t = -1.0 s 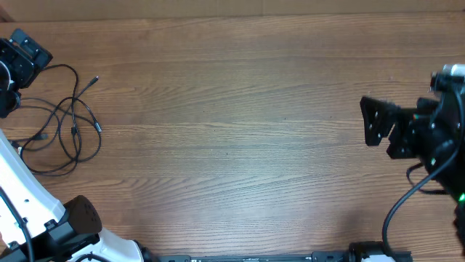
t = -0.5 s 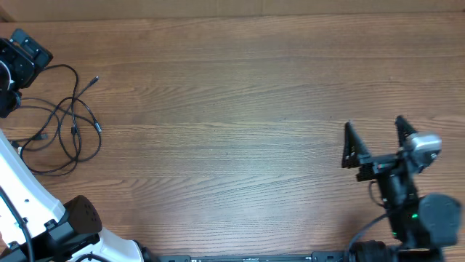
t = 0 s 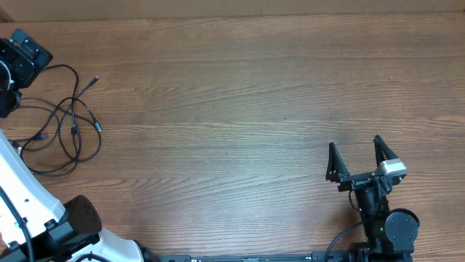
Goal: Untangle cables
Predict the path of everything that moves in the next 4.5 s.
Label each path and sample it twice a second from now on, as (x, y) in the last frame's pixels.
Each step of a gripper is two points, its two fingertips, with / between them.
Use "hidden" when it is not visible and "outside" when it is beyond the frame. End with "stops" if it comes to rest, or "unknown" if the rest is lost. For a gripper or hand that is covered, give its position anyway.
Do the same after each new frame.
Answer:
robot's left gripper: (22, 91)/(50, 54) (22, 91)/(50, 54) (22, 91)/(50, 54) (26, 91)/(56, 54) (41, 82)/(88, 54) (87, 111)/(126, 97) (111, 150)/(149, 143) (114, 158)/(152, 151) stops
robot's right gripper: (332, 142)/(371, 135) (323, 148)/(358, 142) stops

